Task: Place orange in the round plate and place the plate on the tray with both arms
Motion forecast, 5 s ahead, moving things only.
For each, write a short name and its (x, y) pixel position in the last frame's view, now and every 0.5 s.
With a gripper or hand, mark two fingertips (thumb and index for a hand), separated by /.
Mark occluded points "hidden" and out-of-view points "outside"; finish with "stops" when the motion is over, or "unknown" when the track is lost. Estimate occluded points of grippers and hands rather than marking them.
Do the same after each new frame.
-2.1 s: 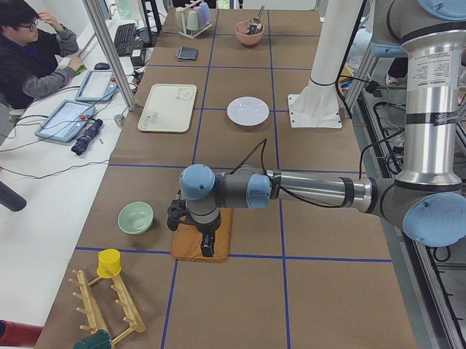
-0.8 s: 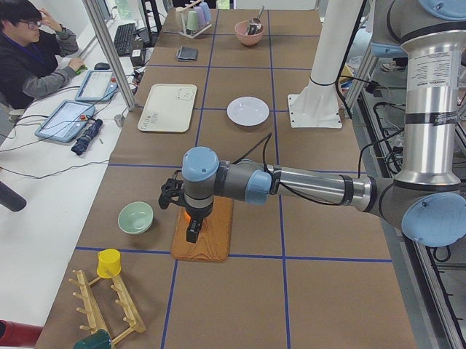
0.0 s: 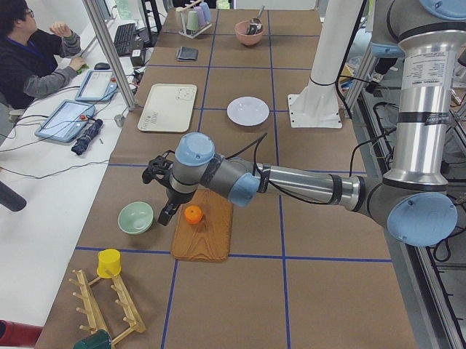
orange: (193, 214) (193, 214) (193, 214) (193, 214) (193, 214) (193, 214) (193, 212) (192, 191) (190, 162) (198, 138) (219, 123)
hand on the left: (53, 31)/(49, 28) (56, 25)/(57, 18) (58, 24)/(61, 17) (59, 24)/(62, 18) (56, 25)/(57, 18) (54, 26)/(52, 18) (51, 29)/(49, 21) stops
hand on the right: (78, 59)/(84, 61) (79, 58)/(86, 60) (80, 59)/(87, 60) (78, 56)/(86, 58) (69, 46)/(75, 47) (59, 35)/(64, 37) (52, 32)/(56, 32) stops
robot's left gripper: (165, 223)/(180, 201) (170, 217)/(183, 196) (182, 213)/(191, 193) (188, 219)/(197, 200) (188, 223)/(197, 205) (188, 224)/(197, 207) (190, 222)/(197, 208) (184, 205)/(192, 191) (182, 162)/(188, 149) (205, 125)/(206, 114) (229, 113)/(229, 104)
robot's right gripper: (228, 4)/outside (222, 7)/(221, 2) (220, 24)/(221, 18) (223, 36)/(224, 30) (223, 38)/(224, 31) (223, 38)/(224, 31) (223, 38)/(224, 31) (223, 38)/(224, 32) (220, 40)/(221, 34) (218, 49)/(220, 43) (221, 62)/(226, 59)

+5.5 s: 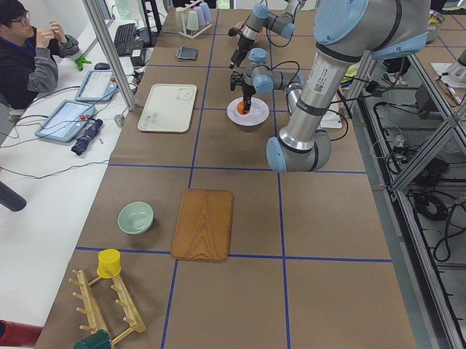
robot's left gripper: (245, 115)/(245, 106) (247, 115)/(247, 103) (230, 106)/(231, 93) (192, 132)/(199, 119) (159, 180)/(168, 161) (143, 242)/(154, 216) (149, 253)/(158, 226) stops
robot's right gripper: (230, 71)/(236, 69) (235, 75)/(241, 72) (241, 79)/(246, 77) (248, 83)/(254, 83) (256, 86)/(262, 88) (258, 92)/(265, 93) (255, 98)/(261, 98) (253, 104)/(258, 103) (252, 105)/(257, 105) (253, 105)/(254, 105) (250, 103)/(252, 103)

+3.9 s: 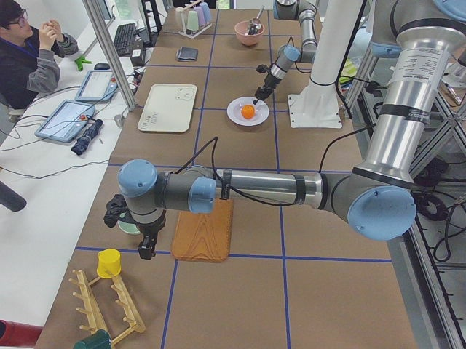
orange: (248, 111) (246, 112) (244, 113) (239, 114) (233, 111) (220, 103) (200, 91) (184, 90) (171, 95) (160, 100) (162, 101)
round white plate: (248, 111) (246, 112) (244, 112) (242, 110) (238, 106) (225, 97) (205, 86) (190, 86) (177, 92) (166, 98) (168, 100)
hand on the left: (49, 28)/(48, 22) (49, 28)/(47, 22) (48, 28)/(47, 22) (46, 27)/(45, 20) (45, 26)/(43, 20) (45, 26)/(42, 20) (46, 27)/(42, 20) (48, 30)/(44, 24) (51, 35)/(47, 30) (54, 41)/(50, 36) (58, 49)/(59, 48)
hand on the right: (49, 28)/(53, 27) (48, 28)/(52, 27) (47, 28)/(51, 26) (46, 27)/(48, 24) (44, 27)/(46, 23) (44, 27)/(46, 22) (44, 27)/(46, 22) (43, 27)/(45, 22) (42, 28)/(44, 23) (43, 31)/(45, 26) (58, 46)/(62, 45)
robot's left gripper: (152, 255)/(161, 228) (152, 255)/(161, 228) (151, 255)/(160, 228) (152, 254)/(161, 227) (166, 257)/(172, 229) (171, 257)/(177, 229) (176, 256)/(182, 229) (176, 255)/(181, 227) stops
robot's right gripper: (252, 105)/(257, 105) (253, 106)/(255, 105) (251, 104)/(253, 104) (248, 99)/(249, 99) (245, 94)/(245, 94) (235, 84)/(235, 84) (217, 72)/(218, 72) (197, 79)/(197, 79) (179, 85)/(180, 86) (177, 91)/(177, 92) (180, 95)/(181, 96)

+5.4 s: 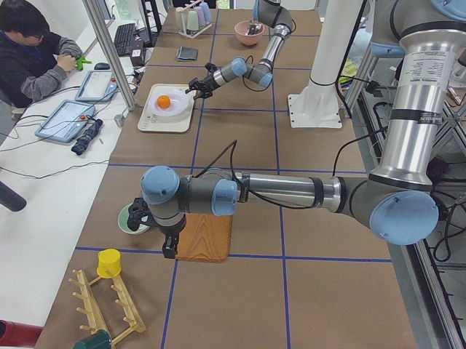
robot's left gripper: (174, 253)/(180, 225) (176, 255)/(182, 227) (182, 257)/(187, 230) (201, 256)/(206, 228) (211, 251)/(215, 224) (212, 249)/(216, 221) (215, 253)/(218, 225) (219, 256)/(221, 228) stops
robot's right gripper: (186, 94)/(194, 100) (194, 90)/(204, 90) (197, 62)/(203, 54) (200, 25)/(200, 16) (216, 7)/outside (233, 4)/outside (236, 5)/outside (236, 6)/outside stops

